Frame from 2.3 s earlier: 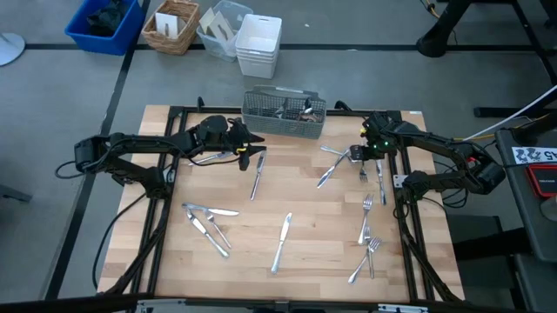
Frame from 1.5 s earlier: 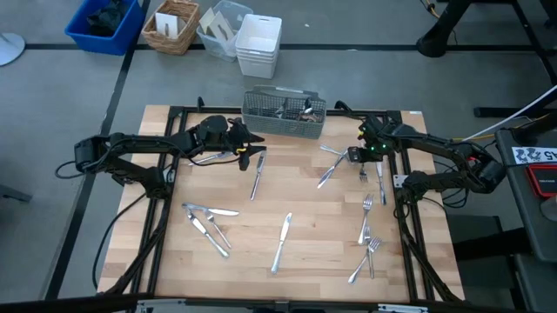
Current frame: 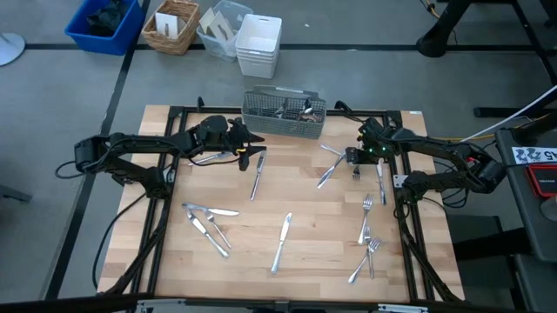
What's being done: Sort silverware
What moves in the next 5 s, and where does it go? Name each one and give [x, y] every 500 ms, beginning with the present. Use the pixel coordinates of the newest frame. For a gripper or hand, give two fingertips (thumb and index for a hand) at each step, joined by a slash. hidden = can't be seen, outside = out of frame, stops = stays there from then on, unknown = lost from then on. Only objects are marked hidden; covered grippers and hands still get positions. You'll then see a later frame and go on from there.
silver fork: [340, 153] [341, 154] [341, 155] [339, 155] [336, 154] [338, 140] [338, 124] [325, 118] [312, 112] [305, 112] [304, 113]
human hand: outside outside outside outside outside outside outside outside [359, 310]/[356, 293] [347, 311]/[341, 296] [350, 311]/[345, 296]
robot's right gripper: [353, 163]/[360, 163] [354, 164]/[361, 164] [355, 167]/[362, 168] [354, 166]/[357, 166] [352, 163]/[353, 163] [351, 149]/[351, 149] [358, 121]/[358, 120] [347, 87]/[348, 86] [324, 85]/[324, 85] [314, 97]/[313, 96] [317, 97]/[315, 91]

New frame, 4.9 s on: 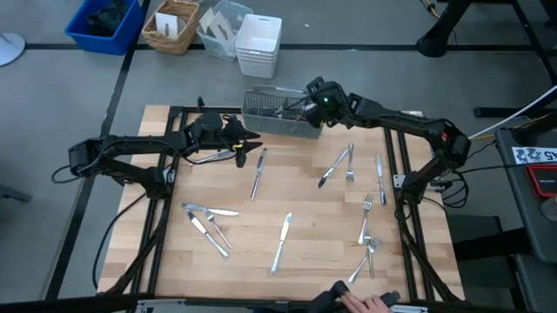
silver table knife: [216, 156] [216, 156] [216, 156] [216, 156] [216, 157] [220, 161] [231, 168] [234, 174] stops
human hand: [347, 311]/[341, 296] [357, 311]/[356, 296] outside outside outside outside outside outside outside outside outside
robot's left gripper: [260, 136]/[262, 143] [226, 149]/[229, 155] [215, 150]/[219, 156] [213, 152]/[216, 157] [214, 156]/[216, 159] [217, 158]/[218, 159] [228, 164]/[229, 165] [236, 170]/[236, 170] [234, 174]/[237, 178] [232, 171]/[236, 176] [230, 172]/[233, 177]
robot's right gripper: [316, 99]/[313, 93] [320, 92]/[320, 85] [324, 115]/[324, 106] [329, 150]/[328, 143] [338, 168]/[338, 162] [341, 180]/[342, 175] stops

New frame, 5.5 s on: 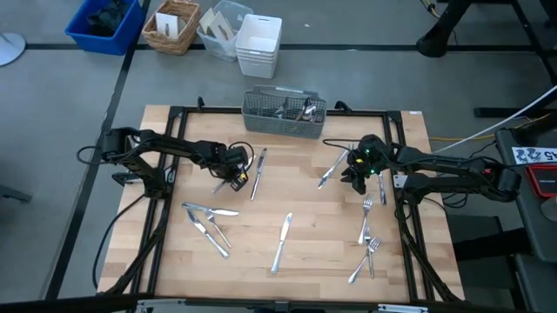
silver table knife: [235, 173] [251, 163] [268, 153] [270, 135] [263, 111] [257, 94] [261, 103] [261, 110] stops
robot's left gripper: [231, 175]/[232, 176] [237, 173]/[238, 174] [262, 166]/[263, 167] [272, 128]/[273, 129] [255, 89]/[257, 91] [259, 98]/[260, 100] [261, 109]/[262, 110] [258, 105]/[263, 110] [266, 114]/[270, 119] [276, 163]/[278, 170] [260, 179]/[264, 184]

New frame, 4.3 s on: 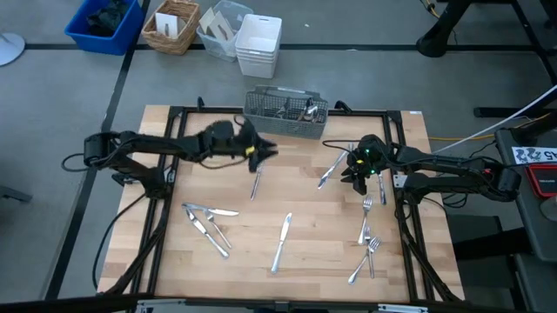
robot's left gripper: [277, 146]/[278, 152] [271, 175]/[273, 181] [257, 176]/[262, 181] [256, 173]/[262, 177] [261, 173]/[266, 177] [253, 174]/[258, 179] [249, 169]/[255, 174] [246, 170]/[252, 175] [240, 169]/[244, 173] [244, 173]/[248, 176] [258, 174]/[263, 176]

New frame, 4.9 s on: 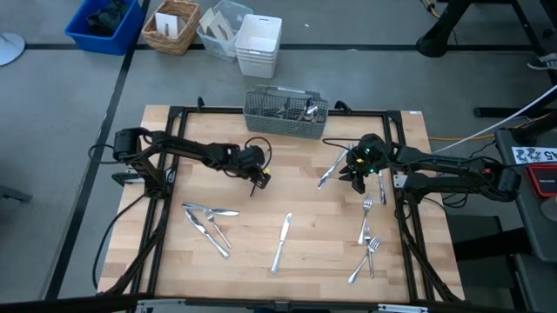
silver table knife: [260, 172] [260, 172] [260, 172] [255, 171] [250, 170] [250, 171] [252, 171] [259, 164] [280, 156] [284, 154] [284, 154]
robot's left gripper: [259, 173]/[263, 176] [258, 174]/[262, 177] [258, 173]/[262, 176] [252, 172]/[256, 175] [241, 176]/[244, 179] [243, 176]/[244, 177] [251, 173]/[252, 174] [271, 170]/[272, 170] [277, 158]/[277, 158] [281, 156]/[282, 158] [283, 143]/[286, 149]

